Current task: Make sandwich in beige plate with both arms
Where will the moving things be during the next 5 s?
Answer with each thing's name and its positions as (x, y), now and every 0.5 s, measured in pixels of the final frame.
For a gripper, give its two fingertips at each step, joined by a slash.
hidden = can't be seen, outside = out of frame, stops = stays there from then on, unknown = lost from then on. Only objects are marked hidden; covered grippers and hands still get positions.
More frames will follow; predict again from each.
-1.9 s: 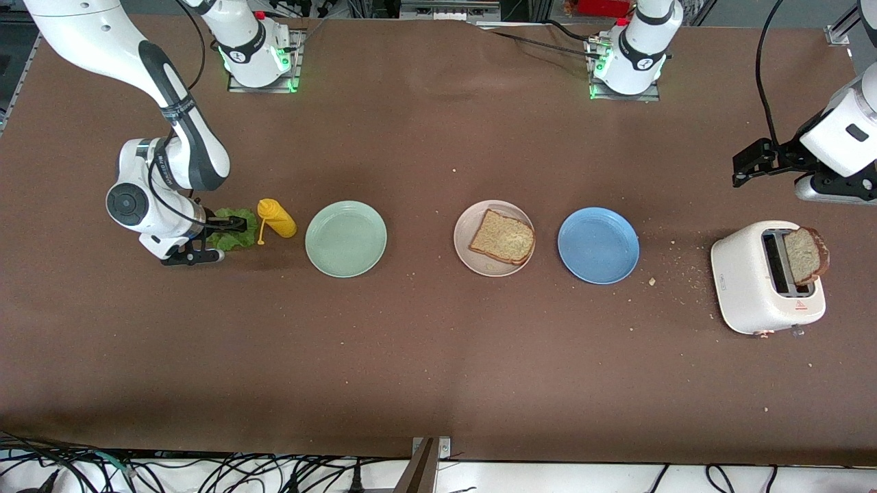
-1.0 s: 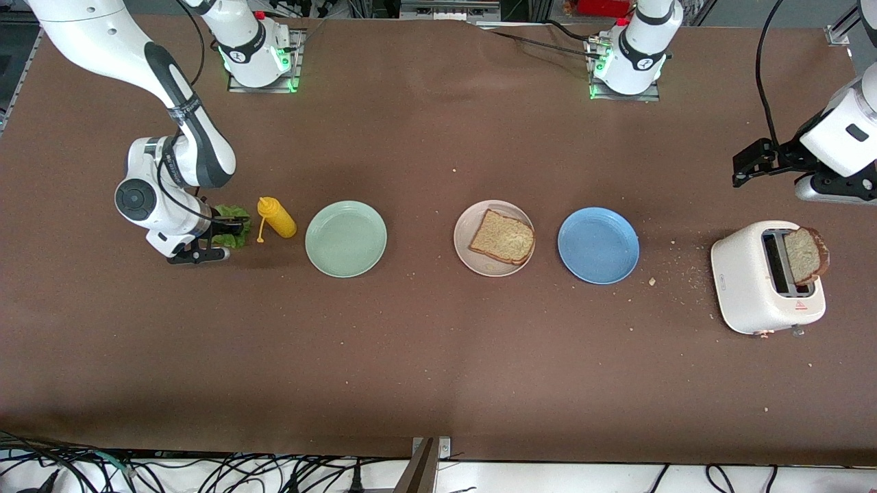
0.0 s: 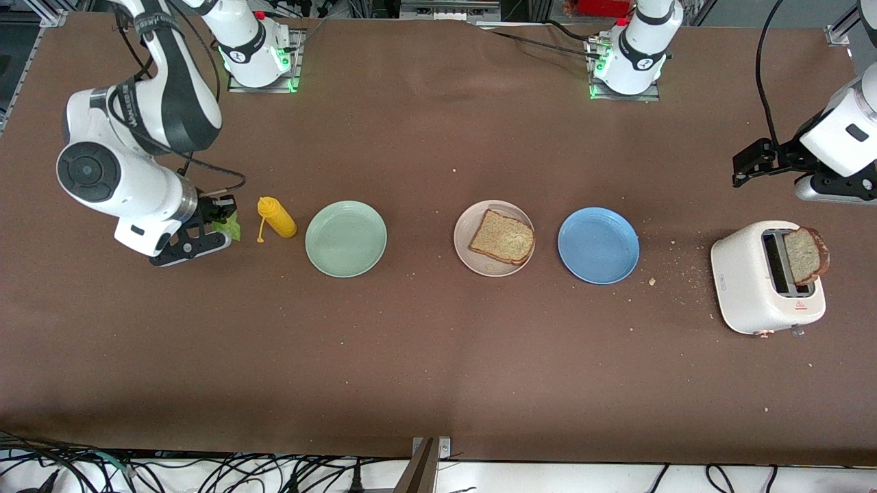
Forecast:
green lettuce leaf: (222, 222) (320, 216) (417, 209) (484, 208) (495, 214) (495, 219) (496, 223) (496, 225) (495, 229) (495, 234) (499, 238)
robot's right gripper: (218, 220)/(221, 219) (317, 194)/(320, 192) (427, 197)/(430, 196) (479, 209)/(482, 208) (489, 212)/(492, 211) (481, 219)/(484, 218) (483, 222)/(489, 218) (493, 223)/(497, 220) (488, 229)/(493, 226) (488, 231)/(496, 225) (477, 239)/(504, 216)

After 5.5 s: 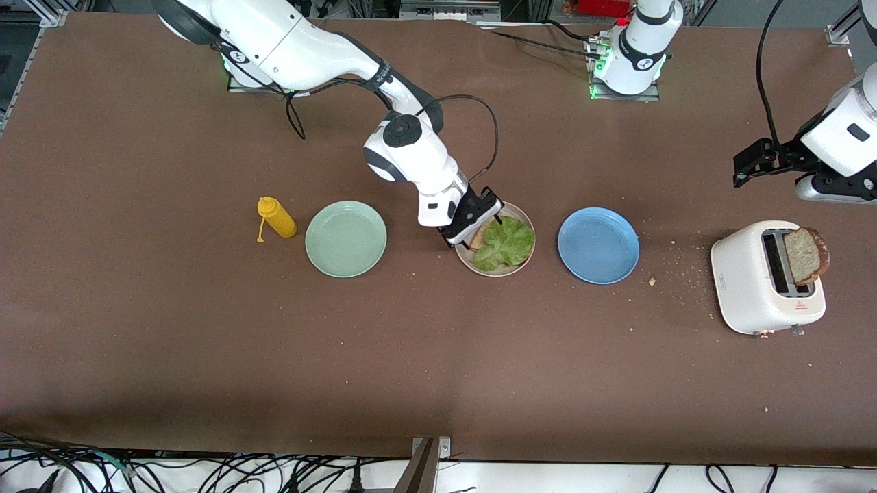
bread slice with dark crust: (804, 256) (804, 256) (804, 256) (804, 256) (804, 256) (804, 256) (804, 256) (804, 255) (773, 247) (718, 233) (662, 219)
robot's left gripper: (737, 181)/(795, 186) (738, 181)/(795, 186) (738, 181)/(796, 186) (743, 189)/(800, 192) (770, 226)/(822, 225) (796, 260)/(846, 263) (802, 258)/(844, 259) (806, 255)/(814, 255) (822, 249)/(827, 249) (808, 222)/(813, 222) (688, 213)/(692, 215)
robot's right gripper: (468, 248)/(497, 224) (424, 243)/(458, 224) (362, 239)/(401, 225) (275, 205)/(319, 196) (174, 207)/(223, 201) (136, 185)/(187, 183) (124, 171)/(176, 170) (95, 163)/(148, 165) (81, 160)/(134, 163) (95, 158)/(148, 160) (94, 159)/(147, 161)

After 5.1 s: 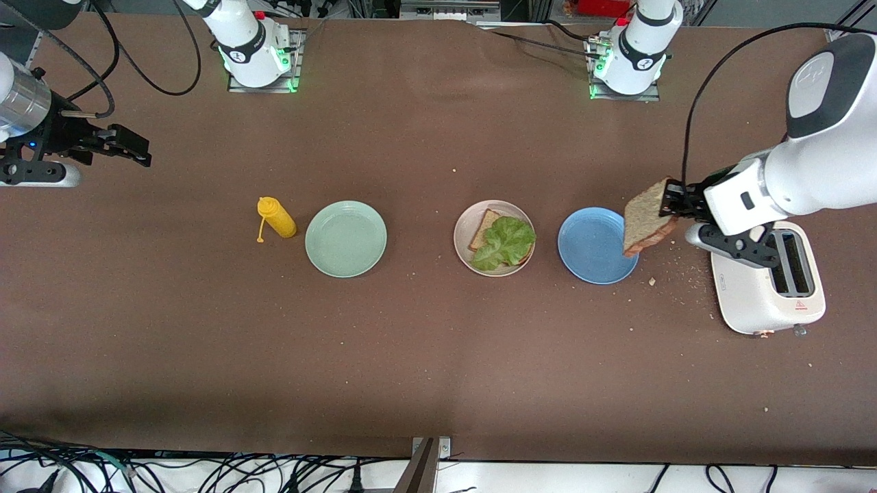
bread slice with dark crust: (651, 216) (558, 201) (518, 215) (499, 234) stops
robot's left gripper: (661, 210)/(665, 211) (553, 191)/(556, 193) (526, 220)/(528, 221) (510, 235)/(512, 237) (516, 237)/(527, 250) (530, 240)/(545, 262) (570, 238)/(595, 263) (630, 224)/(675, 244) (681, 203)/(736, 216) (699, 189)/(754, 197) (699, 175)/(753, 184)
robot's right gripper: (93, 160)/(146, 162) (93, 164)/(146, 165) (90, 165)/(144, 166) (93, 175)/(146, 177) (96, 181)/(149, 182) stops

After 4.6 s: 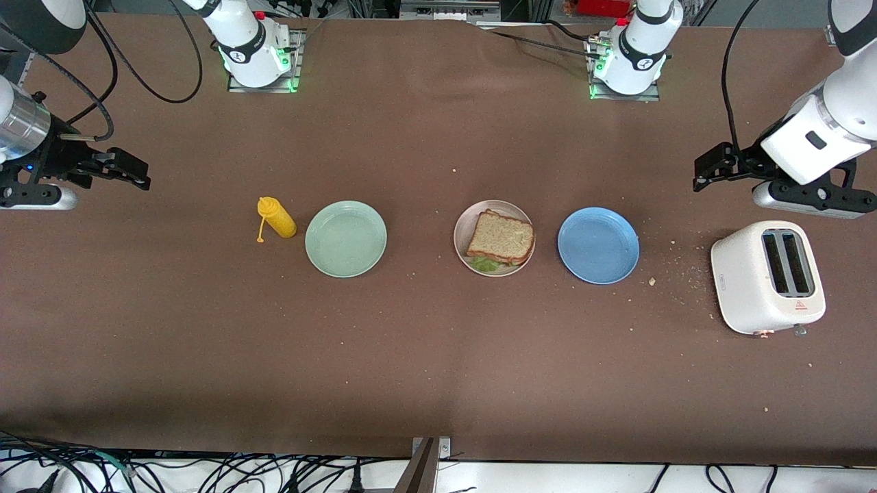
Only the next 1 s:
robot's left gripper: (697, 184)/(751, 193) (701, 176)/(755, 184) (721, 175)/(777, 181)

